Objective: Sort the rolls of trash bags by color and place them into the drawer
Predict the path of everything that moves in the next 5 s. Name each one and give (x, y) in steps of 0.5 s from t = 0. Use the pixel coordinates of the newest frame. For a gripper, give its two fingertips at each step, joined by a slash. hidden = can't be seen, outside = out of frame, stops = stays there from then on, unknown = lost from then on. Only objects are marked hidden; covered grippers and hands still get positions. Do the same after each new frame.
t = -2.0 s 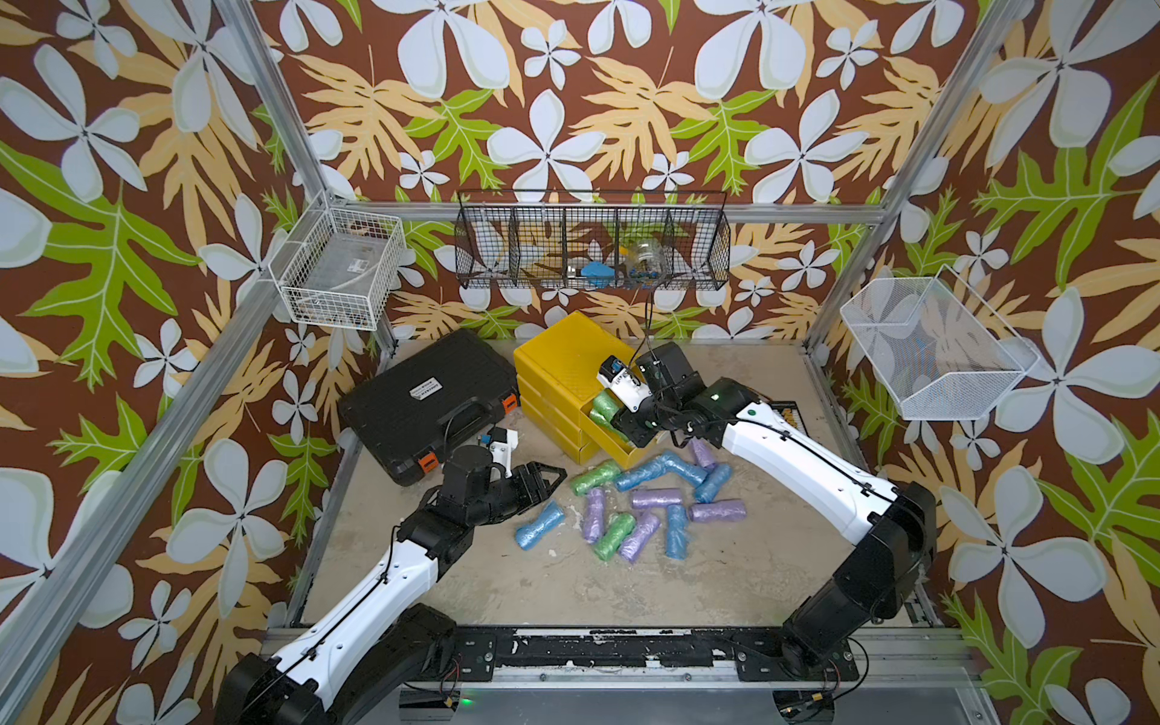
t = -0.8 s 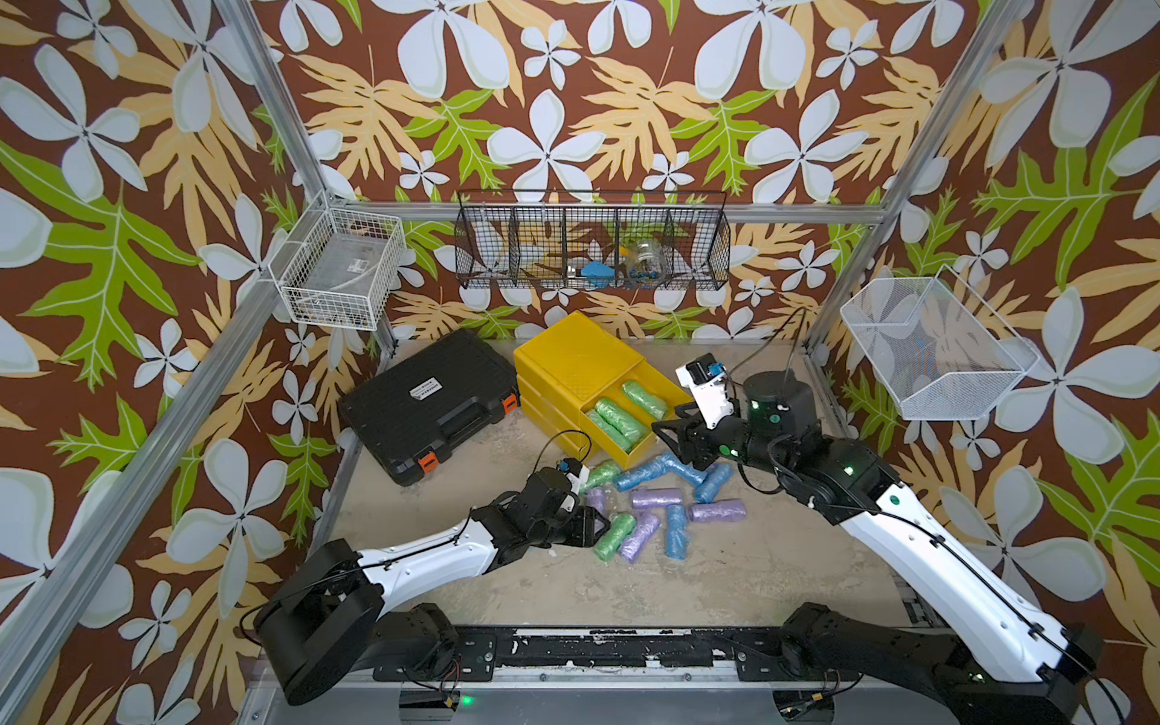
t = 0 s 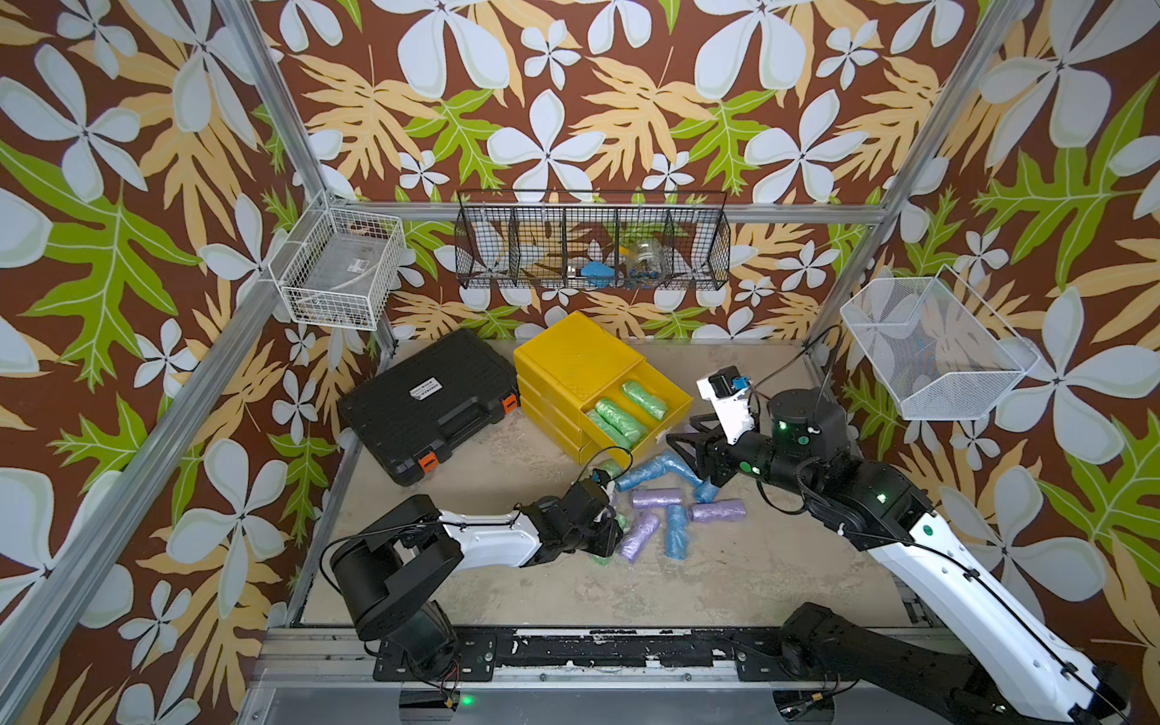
green trash bag roll: (611, 535) (607, 531) (602, 491) (591, 453) (593, 448) (597, 433) (619, 392) (633, 401) stops
robot's left gripper: (604, 531)/(621, 536) (607, 527)/(615, 529) (600, 482)/(607, 483) (594, 443)/(598, 442) (599, 438)/(601, 437) (593, 434)/(599, 428) (557, 447)/(573, 437) (554, 479)/(570, 470) (557, 476)/(575, 469) (558, 484)/(574, 481) (569, 481)/(590, 481)
robot's right gripper: (667, 437)/(688, 422) (658, 441)/(678, 426) (624, 458)/(639, 444) (604, 465)/(613, 450) (592, 466)/(599, 454) (584, 460)/(586, 456) (609, 395)/(616, 390) (634, 400)/(642, 393) (633, 407)/(650, 391) (641, 392)/(663, 376) (660, 412)/(683, 394)

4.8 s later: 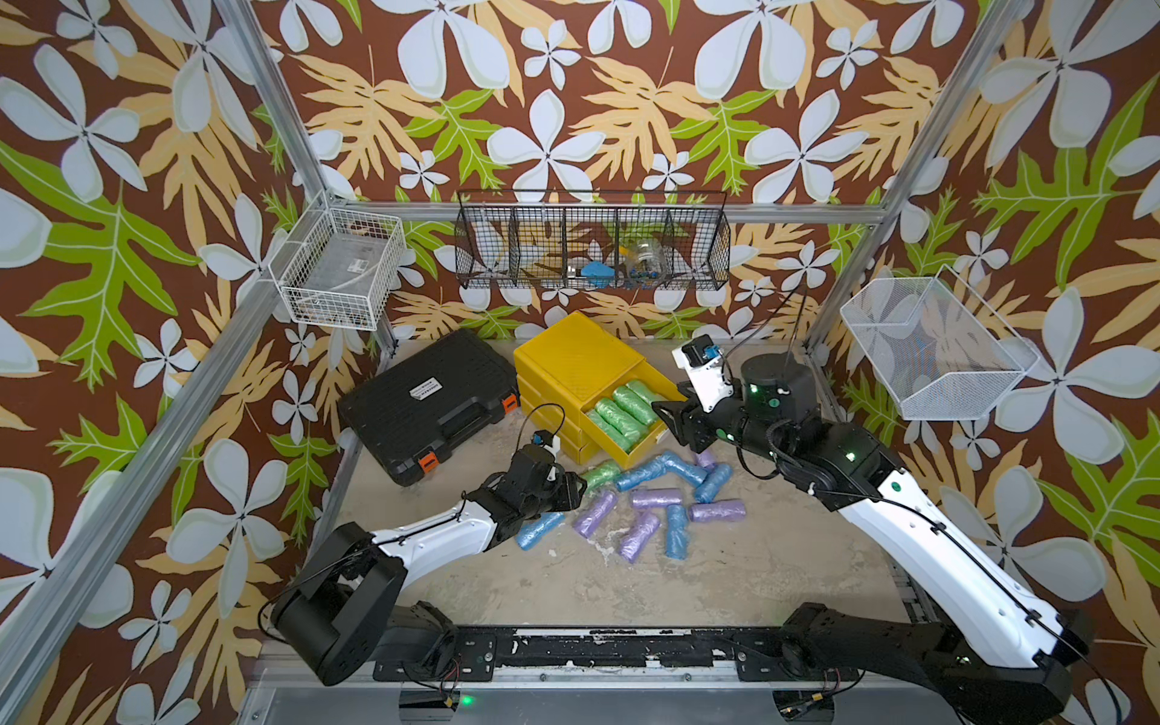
green trash bag roll: (594, 477) (594, 477) (594, 477) (593, 480) (585, 480) (564, 469) (583, 431) (588, 426) (593, 422) (596, 397) (620, 389)
robot's left gripper: (565, 485)/(586, 484) (568, 472)/(591, 473) (573, 482)/(594, 484) (581, 490)/(587, 491) (574, 491)/(581, 492) (545, 485)/(552, 485) (574, 449)/(579, 448) (576, 449)/(579, 446) (581, 444)/(583, 441) (579, 438)/(584, 427) (545, 442)/(571, 428)
robot's right gripper: (653, 405)/(676, 388) (666, 424)/(688, 406) (665, 430)/(685, 413) (662, 432)/(682, 415) (651, 439)/(668, 423) (620, 457)/(634, 443) (598, 445)/(608, 432) (593, 427)/(605, 415) (586, 424)/(596, 415) (583, 396)/(587, 393) (611, 387)/(618, 382)

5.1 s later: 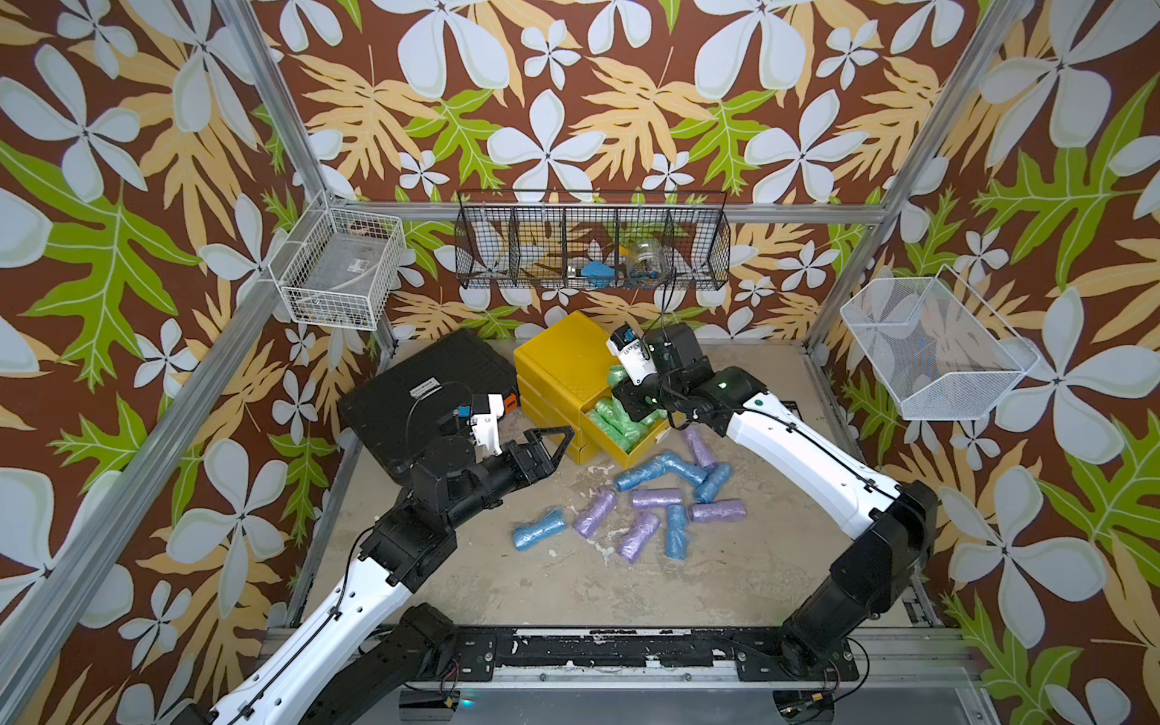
yellow plastic drawer: (633, 411) (633, 411) (633, 411) (633, 411) (633, 411) (633, 411) (633, 411) (633, 411) (633, 411) (633, 411) (612, 394)
robot's left gripper: (544, 444)/(571, 430) (541, 447)/(571, 434) (544, 448)/(573, 435) (548, 449)/(576, 436) (546, 444)/(574, 431) (548, 444)/(574, 431) (550, 441)/(575, 428) (552, 408)/(582, 399) (530, 379)/(571, 370) (523, 405)/(555, 395) (524, 426)/(554, 415)
robot's right gripper: (613, 392)/(620, 386) (605, 408)/(614, 400) (611, 409)/(621, 399) (622, 405)/(634, 393) (612, 412)/(629, 396) (627, 404)/(638, 395) (623, 401)/(632, 395) (639, 390)/(651, 382) (681, 439)/(695, 433) (663, 433)/(676, 428) (649, 420)/(660, 416)

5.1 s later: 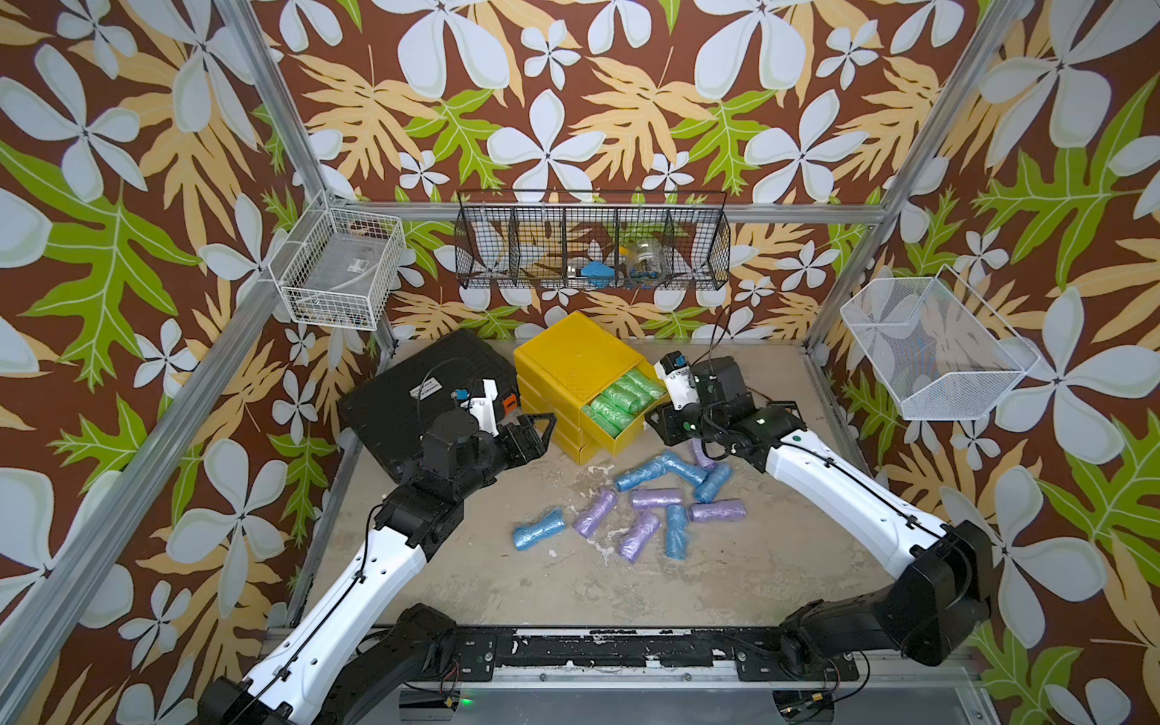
yellow plastic drawer: (609, 391) (587, 373) (575, 362) stops
yellow plastic drawer: (578, 391) (577, 390) (575, 388) (575, 388) (575, 388) (575, 388) (575, 388) (576, 389) (589, 399) (607, 411) (614, 417)
robot's left gripper: (524, 427)/(554, 417) (526, 445)/(553, 434) (525, 457)/(551, 445) (525, 466)/(550, 455) (523, 479)/(547, 468) stops
robot's right gripper: (645, 417)/(656, 413) (616, 394)/(626, 391) (610, 390)/(620, 389) (634, 412)/(652, 412) (620, 412)/(635, 418) (612, 405)/(624, 414) (609, 405)/(620, 414) (610, 409)/(619, 418) (619, 423)/(627, 430) (638, 441)/(647, 447) (652, 450)/(662, 455)

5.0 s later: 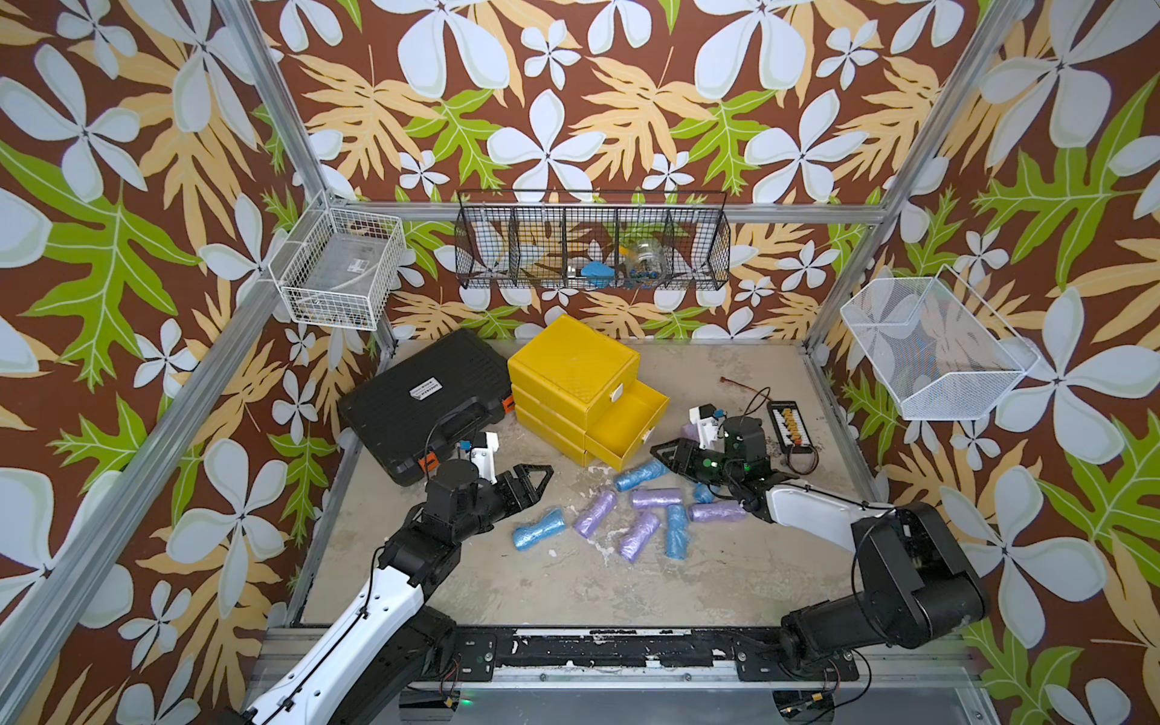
blue trash bag roll: (538, 529) (538, 529) (538, 529) (538, 529) (538, 529) (538, 529) (538, 529) (541, 531) (549, 535) (561, 532) (588, 509)
robot's left gripper: (529, 480)/(551, 469) (532, 481)/(552, 471) (531, 485)/(551, 475) (530, 486)/(550, 476) (533, 483)/(553, 473) (531, 482)/(550, 475) (542, 496)/(570, 496) (535, 510)/(573, 518) (530, 537)/(567, 546) (556, 541)/(567, 543) (585, 509)/(595, 510)
robot's right gripper: (652, 450)/(662, 455) (660, 406)/(678, 411) (651, 405)/(668, 412) (655, 410)/(663, 413) (667, 414)/(674, 417) (674, 395)/(692, 398) (683, 463)/(701, 462) (685, 473)/(702, 469) (683, 468)/(698, 463) (683, 469)/(696, 465) (667, 481)/(678, 477)

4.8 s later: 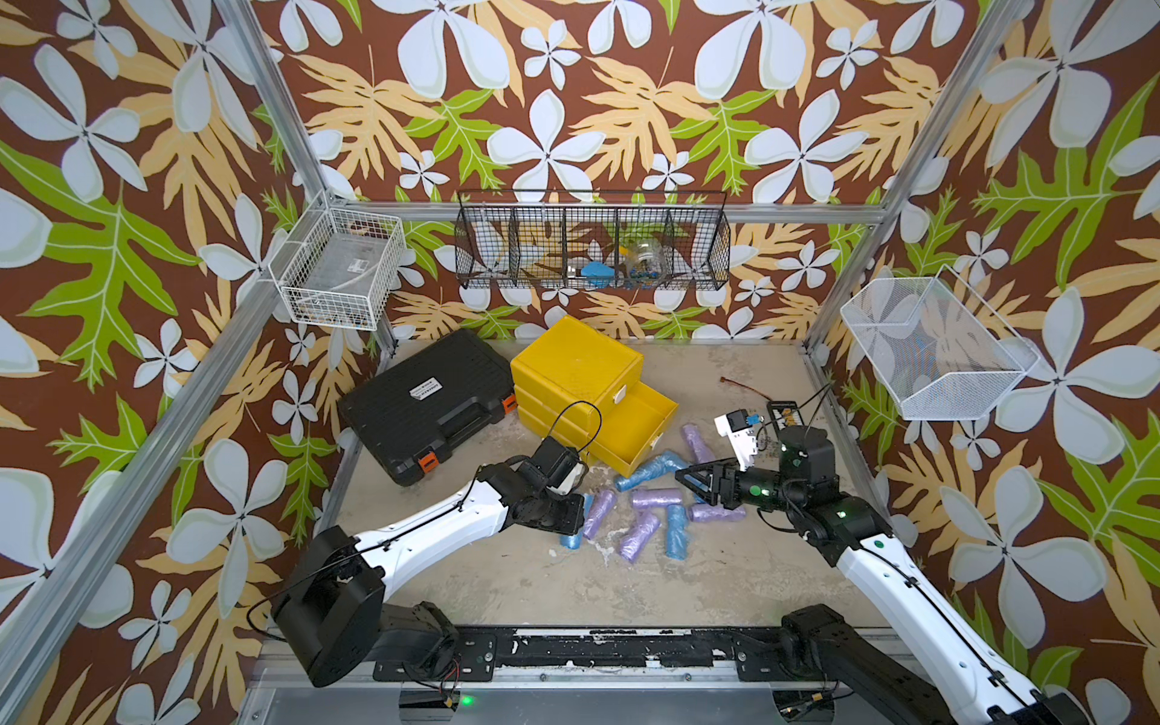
blue trash bag roll: (575, 518) (616, 491) (622, 468) (622, 460) (636, 441) (662, 413) (646, 416) (634, 426) (631, 440) stops
robot's left gripper: (572, 521)/(583, 523) (614, 493)/(622, 492) (621, 469)/(625, 466) (620, 469)/(626, 463) (597, 456)/(619, 444) (563, 455)/(594, 445) (548, 474)/(582, 465) (548, 475)/(582, 466) (553, 478)/(585, 470) (559, 487)/(588, 479) (559, 491)/(586, 483)
robot's right gripper: (676, 474)/(688, 471) (639, 489)/(648, 483) (627, 490)/(634, 482) (618, 489)/(620, 486) (626, 463)/(629, 462) (655, 434)/(659, 433) (636, 432)/(640, 433) (624, 425)/(634, 430) (642, 432)/(656, 432) (670, 508)/(689, 507) (672, 533)/(689, 533)

